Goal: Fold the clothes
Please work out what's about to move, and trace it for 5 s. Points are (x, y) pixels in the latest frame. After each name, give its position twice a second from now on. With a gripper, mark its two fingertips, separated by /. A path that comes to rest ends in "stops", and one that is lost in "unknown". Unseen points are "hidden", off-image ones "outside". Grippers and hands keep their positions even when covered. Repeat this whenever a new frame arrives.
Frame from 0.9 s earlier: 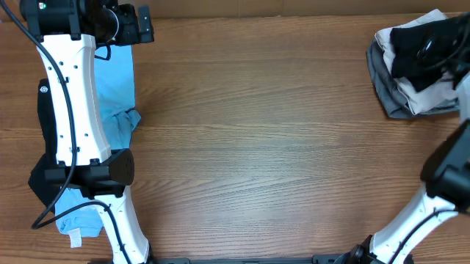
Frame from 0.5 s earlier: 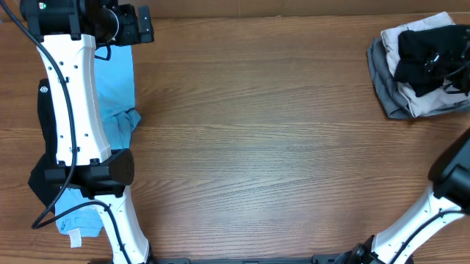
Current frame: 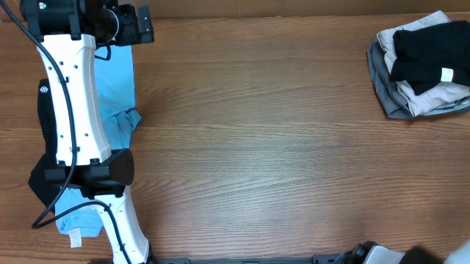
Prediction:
robot's left gripper: (112, 39)/(152, 31) (112, 39)/(152, 31) (112, 39)/(152, 31) (111, 39)/(152, 31) (111, 39)/(152, 31) (111, 39)/(152, 31) (111, 39)/(152, 31) (112, 37)/(153, 30) (76, 70)/(131, 64) (91, 123)/(142, 121) (114, 127)/(160, 133)
robot's right gripper: outside outside (404, 25)/(462, 28) (354, 127)/(394, 128) (337, 149)/(373, 150) stops

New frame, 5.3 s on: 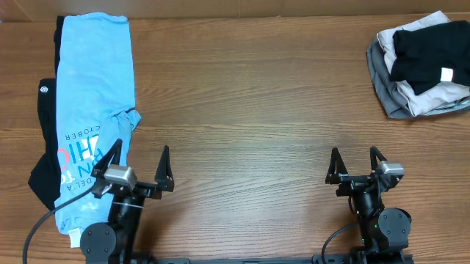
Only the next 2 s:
robot's left gripper: (122, 140)/(165, 146) (131, 148)/(171, 153) (135, 154)/(173, 157) stops

